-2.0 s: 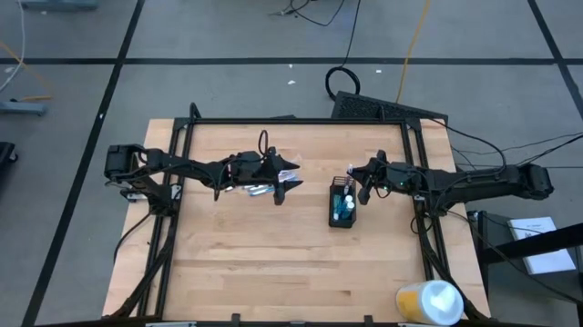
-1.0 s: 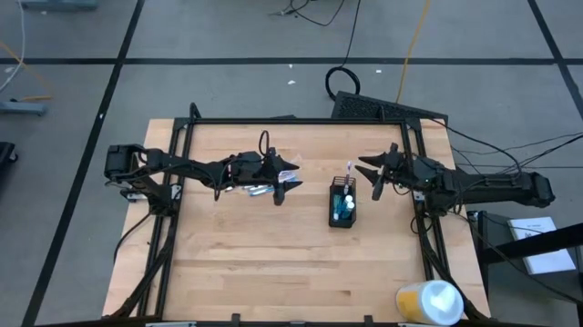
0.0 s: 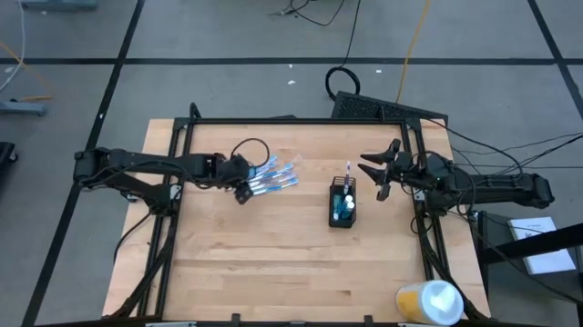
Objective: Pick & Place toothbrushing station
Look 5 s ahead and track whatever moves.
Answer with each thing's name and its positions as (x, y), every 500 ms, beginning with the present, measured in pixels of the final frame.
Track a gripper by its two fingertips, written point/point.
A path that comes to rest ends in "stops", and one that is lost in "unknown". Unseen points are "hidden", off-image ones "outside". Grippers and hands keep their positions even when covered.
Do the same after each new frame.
blue and white toothbrush: (254, 169) (254, 169) (254, 169) (254, 168) (254, 167) (253, 166) (251, 164) (254, 151) (268, 150) (277, 160) (282, 164)
light blue toothbrush: (252, 175) (252, 175) (252, 175) (249, 176) (244, 178) stops
robot's left gripper: (240, 174)/(248, 185) (244, 174)/(252, 184) (250, 158)/(259, 168) (246, 160)/(255, 169) (228, 166)/(238, 176) (233, 167)/(241, 176) (240, 175)/(240, 175) (240, 161)/(240, 162) (274, 158)/(274, 159) (274, 167)/(274, 168) (281, 175)/(281, 176)
robot's right gripper: (358, 164)/(360, 156) (357, 164)/(359, 157) (355, 165)/(357, 158) (355, 165)/(357, 158) (355, 165)/(357, 158) (355, 165)/(357, 158) (355, 165)/(357, 158) (355, 165)/(357, 158) (348, 164)/(350, 158) (343, 164)/(345, 158) (335, 168)/(336, 162)

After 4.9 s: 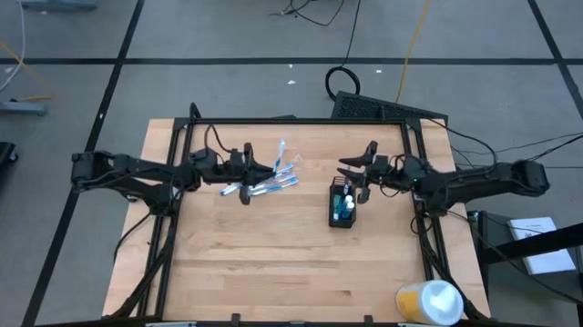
blue and white toothbrush: (278, 161) (298, 174) (305, 176) (309, 176) (309, 177) (310, 177) (310, 177) (311, 175) (335, 188) (349, 199) (349, 204)
robot's left gripper: (277, 173)/(277, 173) (295, 182)/(295, 182) (306, 184)/(306, 184) (306, 182)/(306, 183) (306, 183)/(306, 184) (306, 183)/(306, 184) (306, 183)/(306, 184) (306, 177)/(306, 182) (302, 164)/(303, 180) stops
robot's right gripper: (337, 167)/(338, 161) (331, 170)/(332, 162) (333, 174)/(333, 162) (320, 177)/(319, 165) (311, 178)/(310, 166) (311, 177)/(310, 168) (310, 173)/(310, 171) (311, 172)/(311, 171) (331, 178)/(331, 177) (351, 194)/(351, 194) (349, 201)/(349, 201)

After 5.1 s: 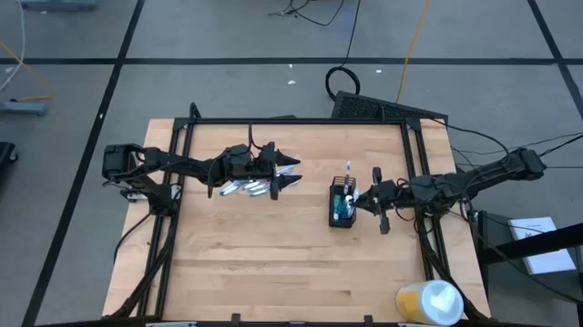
blue and white toothbrush: (349, 204) (349, 207) (351, 211) (350, 212) (351, 213) (349, 213) (348, 213) (348, 213) (349, 211) (348, 217) (349, 217)
robot's right gripper: (349, 202)/(349, 202) (350, 206)/(350, 206) (351, 211)/(351, 210) (352, 212)/(351, 211) (353, 214)/(353, 213) (351, 215)/(351, 215) (352, 217)/(351, 214) (352, 217)/(351, 210) (354, 216)/(352, 207) (353, 220)/(352, 212) (353, 220)/(352, 212)

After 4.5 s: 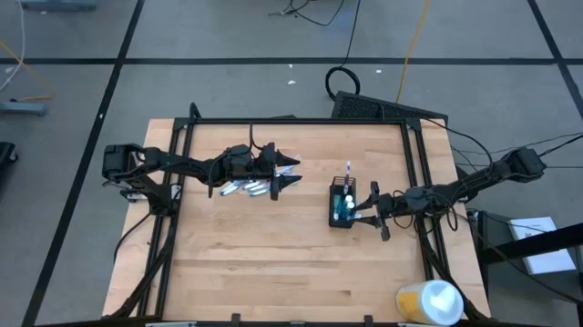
robot's left gripper: (301, 163)/(303, 177) (300, 163)/(302, 177) (300, 163)/(302, 177) (300, 163)/(302, 177) (300, 163)/(302, 177) (300, 163)/(302, 177) (289, 163)/(294, 176) (222, 168)/(233, 177) (222, 175)/(233, 183) (225, 178)/(235, 187) (224, 172)/(235, 180)
robot's right gripper: (353, 220)/(352, 212) (353, 220)/(352, 212) (356, 220)/(354, 212) (359, 219)/(357, 211) (361, 218)/(360, 211) (362, 206)/(362, 198) (368, 173)/(372, 166) stops

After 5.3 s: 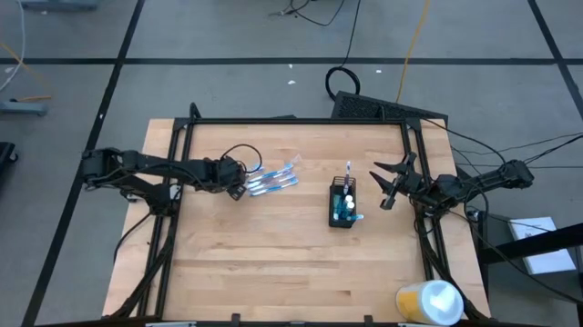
pale lilac toothbrush: (243, 181) (243, 178) (245, 175) (245, 175) (245, 174) (244, 173) (249, 171) (259, 174) (277, 187) (300, 192) (303, 183)
robot's left gripper: (223, 173)/(234, 181) (225, 175)/(235, 183) (236, 174)/(245, 183) (249, 162)/(258, 171) (251, 167)/(259, 177) (250, 171)/(253, 174) (256, 171)/(256, 171) (276, 164)/(276, 165) (292, 185)/(291, 186) (309, 191)/(309, 191) (312, 180)/(312, 181)
robot's right gripper: (370, 172)/(374, 164) (370, 172)/(373, 164) (370, 172)/(373, 164) (370, 172)/(374, 164) (370, 172)/(373, 164) (370, 172)/(373, 164) (370, 172)/(373, 164) (370, 171)/(374, 163) (347, 188)/(348, 180) (316, 194)/(318, 179) (307, 189)/(308, 175)

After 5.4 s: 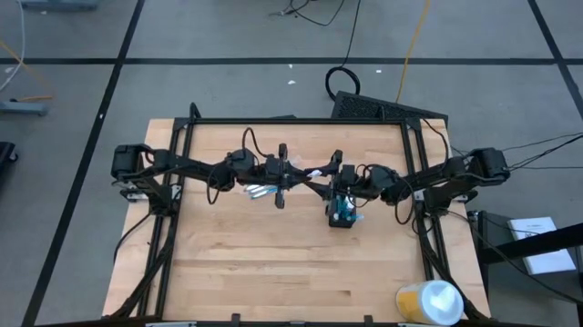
pale lilac toothbrush: (303, 179) (303, 180) (303, 181) (303, 182) (320, 173) (341, 165) (355, 171) (353, 177) (353, 181) stops
robot's left gripper: (313, 177)/(313, 178) (312, 176)/(312, 177) (312, 174)/(312, 175) (313, 176)/(312, 178) (314, 180)/(312, 193) (313, 179)/(311, 199) (311, 176)/(311, 194) stops
robot's right gripper: (303, 181)/(304, 171) (303, 179)/(304, 174) (303, 179)/(304, 174) (305, 177)/(305, 177) (310, 172)/(310, 172) (342, 157)/(342, 157) (353, 165)/(353, 165) (351, 170)/(351, 170) (352, 176)/(352, 176) stops

